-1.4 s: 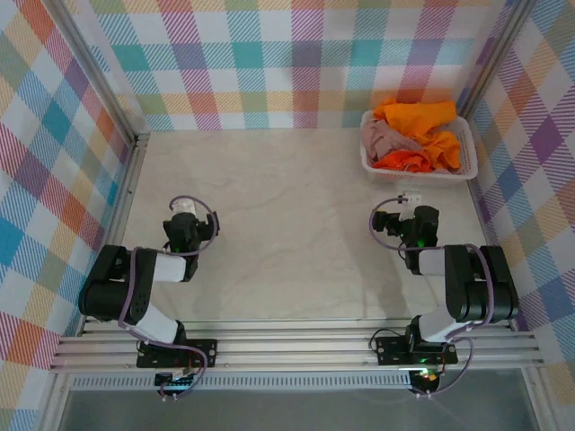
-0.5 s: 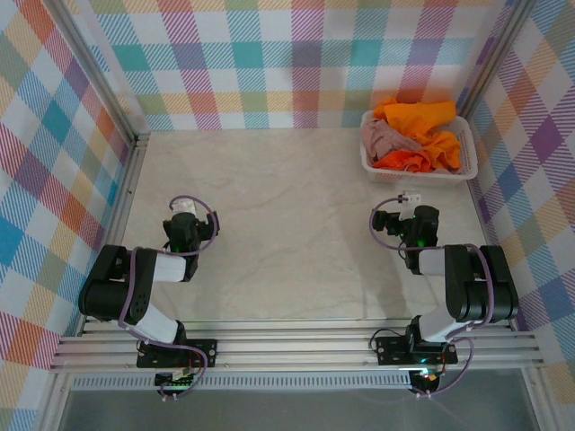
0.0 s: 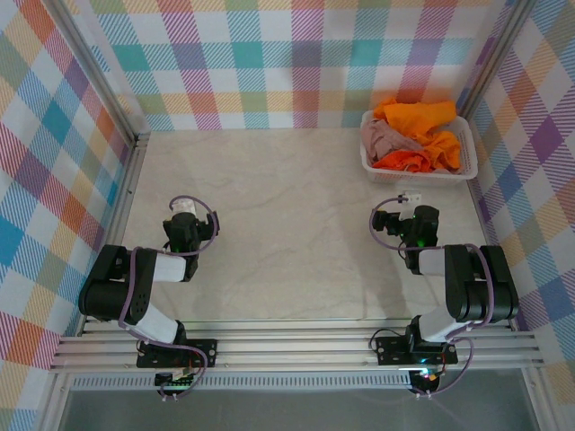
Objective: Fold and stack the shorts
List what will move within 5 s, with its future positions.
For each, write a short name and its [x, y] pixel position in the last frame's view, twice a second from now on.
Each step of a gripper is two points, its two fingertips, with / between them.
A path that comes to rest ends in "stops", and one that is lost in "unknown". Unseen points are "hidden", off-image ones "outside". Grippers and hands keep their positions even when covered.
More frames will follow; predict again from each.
pink shorts: [392, 142] [392, 142] [392, 142] [392, 142] [392, 142] [392, 142] [393, 134] [395, 124] [400, 112] [378, 120] [313, 158]
red-orange shorts: [406, 159] [406, 159] [406, 159] [406, 159] [406, 159] [406, 159] [412, 156] [419, 152] [430, 137] [432, 128] [416, 139]
robot's left gripper: [178, 218]/[208, 213] [170, 206]/[202, 200] [173, 191]/[203, 186] [189, 208]/[216, 204] [192, 209]/[217, 204] [193, 210]/[218, 205] stops
robot's right gripper: [377, 209]/[406, 207] [386, 188]/[417, 188] [396, 126]/[428, 131] [392, 124]/[416, 128] [389, 134]/[409, 137] [389, 139]/[403, 140] [393, 139]/[394, 139] [400, 102]/[401, 102] [407, 59]/[408, 59] [381, 32]/[381, 32] [291, 44]/[292, 43]

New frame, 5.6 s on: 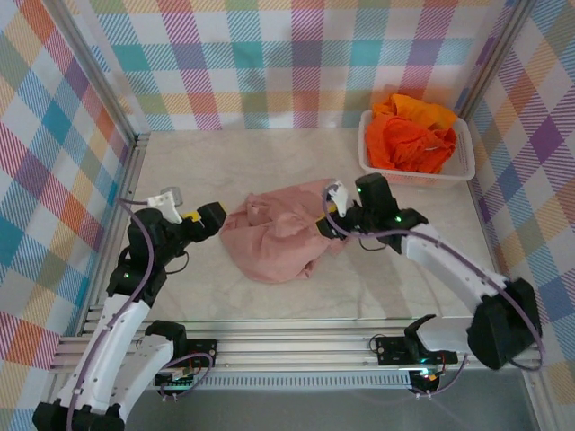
pink shorts: [282, 231] [285, 231] [286, 231] [286, 231] [289, 231] [270, 184] [266, 198] [263, 217] [261, 226] stops
robot's left gripper: [199, 214]/[223, 205] [238, 210]/[265, 203] [226, 229]/[252, 216] [222, 240]/[242, 226] [235, 237]/[235, 237] [205, 154]/[206, 154] [197, 176]/[197, 176] [188, 232]/[217, 215] [172, 272]/[194, 245] [180, 258]/[202, 232] [202, 197]/[221, 173]
robot's right gripper: [316, 222]/[322, 216] [318, 214]/[340, 204] [313, 212]/[332, 211] [320, 212]/[321, 212] [320, 206]/[320, 206] [298, 129]/[298, 129] [319, 134]/[319, 134] [332, 218]/[347, 213] [302, 225]/[324, 221] [267, 208]/[292, 204] [298, 187]/[326, 187]

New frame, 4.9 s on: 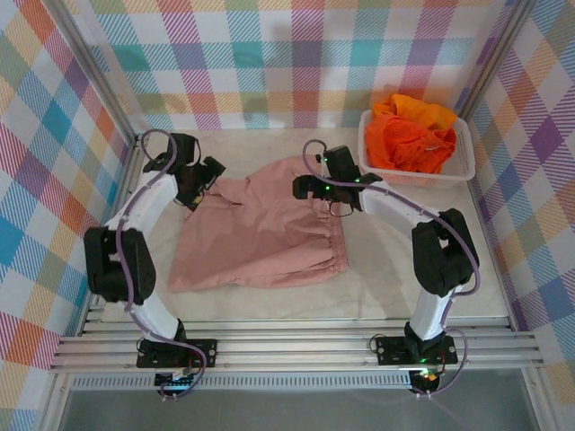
pink shorts: [261, 226] [261, 226] [258, 223] [272, 233] stops
robot's left gripper: [200, 199]/[218, 174] [217, 197]/[230, 180] [223, 166]/[223, 166] [223, 233]/[232, 229] [197, 162]/[220, 144] [226, 206]/[249, 198] [230, 216]/[240, 211] [220, 182]/[221, 182] [217, 218]/[230, 211] [227, 212]/[231, 209] [225, 191]/[226, 190]
robot's right gripper: [296, 189]/[324, 189] [291, 184]/[317, 186] [298, 185]/[322, 192] [302, 193]/[327, 200] [301, 193]/[326, 196] [302, 213]/[328, 211] [291, 260]/[317, 257] [296, 268]/[322, 266] stops

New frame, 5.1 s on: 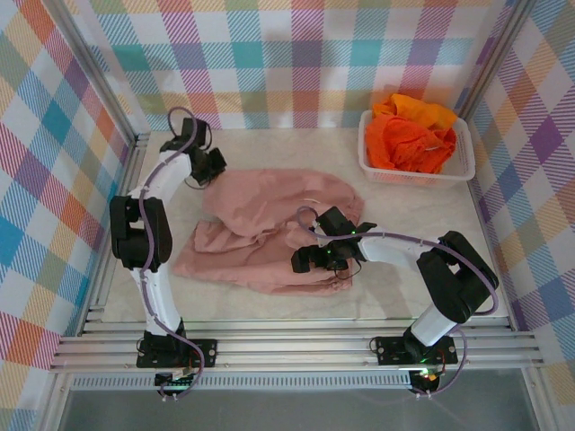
pink shorts: [270, 232] [270, 231] [270, 231] [270, 231] [268, 228] [266, 222] stops
robot's left gripper: [219, 172]/[219, 172] [206, 148]/[221, 138] [184, 184]/[207, 164] [195, 254]/[212, 235] [205, 240]/[206, 239] [193, 203]/[198, 197] [185, 219]/[205, 194] [207, 235]/[227, 212] [215, 204]/[235, 183] [200, 211]/[221, 189] [176, 276]/[195, 247]
robot's right gripper: [296, 268]/[322, 266] [298, 270]/[324, 268] [283, 236]/[308, 233] [290, 207]/[315, 210] [287, 206]/[311, 210] [287, 197]/[311, 202] [283, 189]/[307, 194] [303, 205]/[327, 207] [308, 246]/[333, 250] [311, 254]/[335, 258] [318, 247]/[344, 250]

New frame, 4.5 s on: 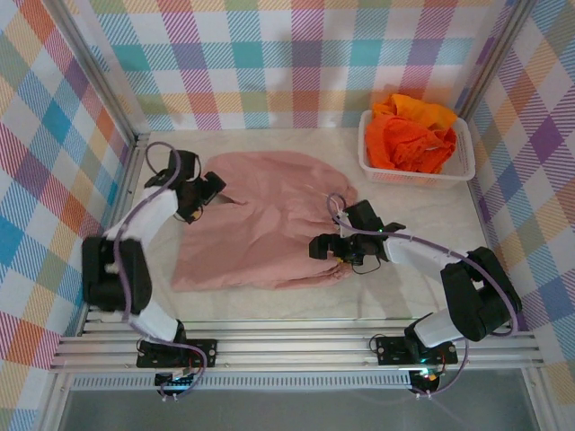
pink shorts: [264, 222] [265, 222] [265, 222] [265, 222] [265, 221] [268, 217] [272, 208] [267, 204] [248, 167] [229, 131] [231, 152]
robot's left gripper: [198, 211]/[219, 189] [175, 278]/[194, 249] [172, 307]/[191, 278] [182, 292]/[192, 277] [190, 279]/[190, 279] [185, 261]/[186, 261] [167, 225]/[167, 224] [167, 238]/[167, 237] [153, 188]/[153, 187] [121, 99]/[121, 99] [102, 134]/[102, 133]
robot's right gripper: [311, 254]/[335, 258] [319, 246]/[345, 250] [336, 252]/[361, 261] [336, 261]/[356, 270] [336, 264]/[352, 272] [344, 264]/[345, 265] [345, 240]/[346, 241] [345, 246]/[346, 246] [333, 199]/[334, 199] [300, 91]/[301, 91] [317, 121]/[318, 121]

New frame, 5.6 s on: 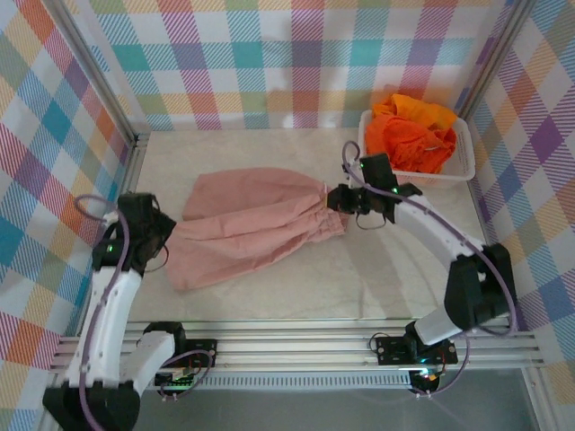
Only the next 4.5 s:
pink shorts: [249, 224] [230, 134] [242, 169] [245, 195] [235, 206] [238, 201] [250, 195] [254, 195] [254, 195] [253, 212]
robot's left gripper: [163, 225]/[163, 225] [139, 78]/[140, 78] [113, 153]/[113, 152] [155, 226]/[155, 225] [139, 196]/[139, 195] [164, 154]/[165, 154] [178, 134]/[190, 125] [177, 150]/[198, 124] [197, 214]/[215, 190] [191, 245]/[210, 221]
robot's right gripper: [328, 202]/[329, 202] [303, 98]/[304, 98] [315, 123]/[316, 123] [322, 211]/[323, 212] [330, 225]/[331, 225] [331, 200]/[332, 201] [330, 168]/[346, 180] [291, 152]/[312, 165] [293, 148]/[312, 162] [293, 171]/[313, 184]

